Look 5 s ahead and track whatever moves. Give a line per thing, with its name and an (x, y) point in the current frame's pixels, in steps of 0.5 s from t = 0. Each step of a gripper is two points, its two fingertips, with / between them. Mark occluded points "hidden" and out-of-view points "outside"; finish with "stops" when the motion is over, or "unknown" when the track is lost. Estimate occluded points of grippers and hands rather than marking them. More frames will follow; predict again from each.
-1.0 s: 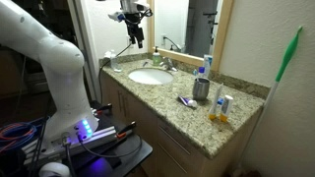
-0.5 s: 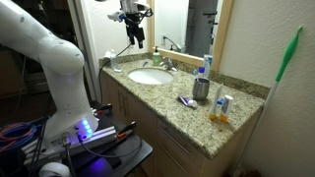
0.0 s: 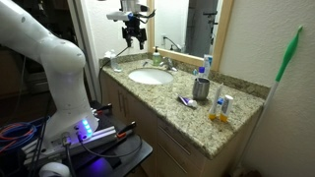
gripper: (142, 49)/(130, 47) (141, 47)/(130, 46) (144, 39)/(133, 39) (146, 49)/(135, 47) (150, 50)/(140, 47) (154, 52)/(145, 49) (160, 51)/(152, 49) (160, 58)/(153, 55) (165, 59)/(158, 57) (166, 60)/(159, 57) (168, 59)/(161, 57)

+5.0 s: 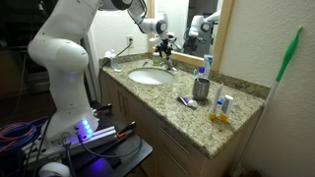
gripper: (168, 59)/(161, 57) (168, 60)/(161, 57) (168, 61)/(163, 59) (167, 59)/(165, 58) (168, 57)/(166, 56) (164, 45)/(162, 43) (163, 50)/(158, 46) (166, 58)/(160, 54) (167, 59)/(163, 57) (166, 58)/(164, 56) (169, 55)/(167, 53)

